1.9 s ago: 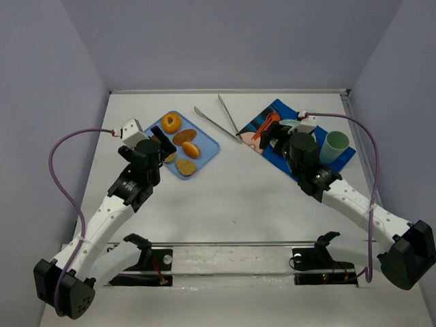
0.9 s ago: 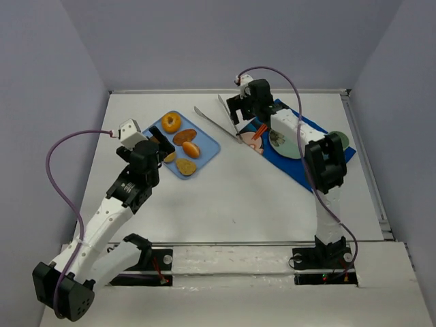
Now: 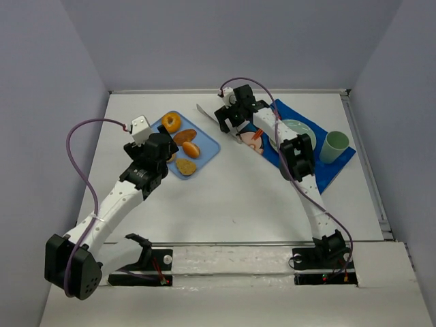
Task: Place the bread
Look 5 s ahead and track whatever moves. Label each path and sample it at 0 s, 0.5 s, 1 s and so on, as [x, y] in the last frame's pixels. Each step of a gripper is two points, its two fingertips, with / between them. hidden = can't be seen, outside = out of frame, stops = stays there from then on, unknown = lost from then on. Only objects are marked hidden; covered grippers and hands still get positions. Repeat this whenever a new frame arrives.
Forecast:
metal tongs: [223, 121] [227, 118] [236, 114] [226, 138] [216, 149] [214, 152] [241, 137] [286, 139] [299, 144] [289, 133] [246, 150]
orange oval bread roll: [191, 149] [191, 149] [191, 149] [191, 149] [191, 149] [191, 149] [226, 125] [282, 122] hidden hidden hidden
robot's right gripper: [221, 130]/[235, 120] [228, 125]/[232, 123] [238, 110]/[239, 110] [226, 152]/[228, 150] [217, 157]/[224, 152] [213, 158]/[221, 153] [221, 153]/[226, 150] [290, 143]/[297, 145] [295, 147]/[307, 152] [293, 135]/[306, 139] [219, 163]/[226, 157]

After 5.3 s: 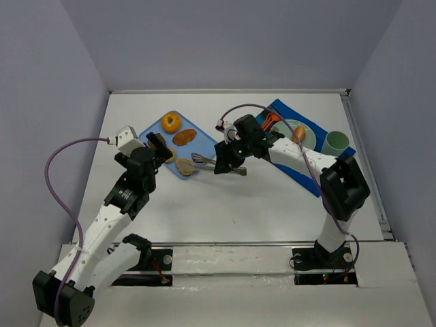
metal tongs: [213, 166] [211, 167] [219, 163] [256, 148] [291, 164] [292, 159] [282, 141] [243, 136] [203, 148] [195, 155] [193, 156]
yellow bread slice: [185, 166] [185, 165] [193, 155] [239, 128] [284, 143] [287, 144] [288, 144] [287, 145] hidden [286, 146] [286, 146]
robot's right gripper: [214, 173]/[222, 168] [212, 180]/[219, 175] [216, 173]/[220, 172] [264, 147]/[268, 147] [291, 168]/[295, 169] [289, 164]/[298, 166] [287, 148]/[297, 150] [230, 133]/[238, 128] [202, 156]/[209, 151] [196, 159]/[204, 153] [194, 163]/[201, 156]

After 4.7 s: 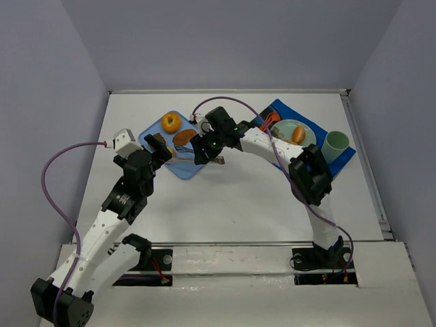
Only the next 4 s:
metal tongs: [193, 157] [193, 156] [210, 154] [253, 146] [290, 138] [287, 125] [249, 141] [245, 165] [251, 176]
small round bread: [168, 155] [170, 151] [190, 146] [242, 136] [286, 128] [287, 131] hidden [287, 131] [287, 131]
robot's right gripper: [195, 163]/[203, 157] [194, 161]/[200, 156] [212, 159]/[217, 155] [283, 141]/[290, 142] [286, 141]/[300, 145] [281, 131]/[294, 132] [254, 145]/[262, 141] [243, 173]/[253, 168] [246, 174]/[264, 166]

